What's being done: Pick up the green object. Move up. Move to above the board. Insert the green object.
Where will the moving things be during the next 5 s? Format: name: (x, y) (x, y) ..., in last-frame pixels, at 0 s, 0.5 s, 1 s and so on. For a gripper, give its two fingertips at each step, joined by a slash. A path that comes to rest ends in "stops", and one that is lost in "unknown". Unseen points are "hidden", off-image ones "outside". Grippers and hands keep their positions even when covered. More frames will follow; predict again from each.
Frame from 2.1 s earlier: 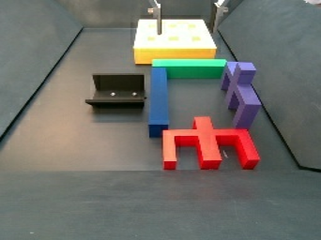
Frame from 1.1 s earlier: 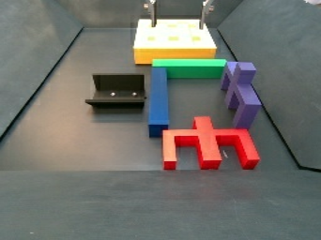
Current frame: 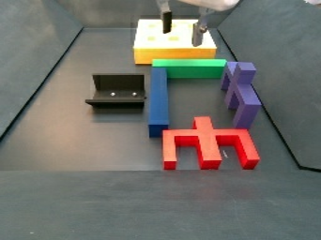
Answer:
gripper: (167, 31)/(194, 44) (183, 40)/(201, 54) (191, 47)/(200, 62) (192, 53)/(194, 68) (189, 53)/(192, 68) (188, 55)/(193, 70) (189, 59)/(194, 74) (190, 66)/(193, 75) (190, 66)/(193, 73) stops

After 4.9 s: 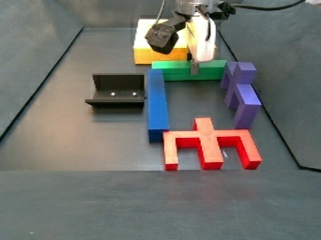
green bar: (189, 70) (192, 55) (195, 29) hidden hidden hidden hidden hidden hidden hidden (171, 6)
blue bar: (157, 106) (157, 99) (161, 105) stops
gripper: (190, 65)/(192, 72) (191, 50)/(194, 57) (197, 2)/(202, 6) outside outside outside outside outside outside outside outside

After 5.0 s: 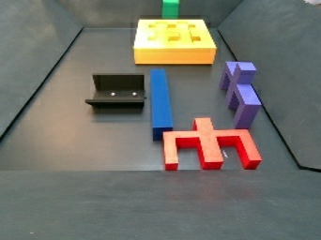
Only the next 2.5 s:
green bar: (171, 6) (182, 20) (184, 27) (185, 27) stops
gripper: outside (174, 15)/(186, 16) (175, 22)/(187, 23) (177, 23)/(188, 23) (178, 24)/(189, 24) (178, 26)/(190, 26)

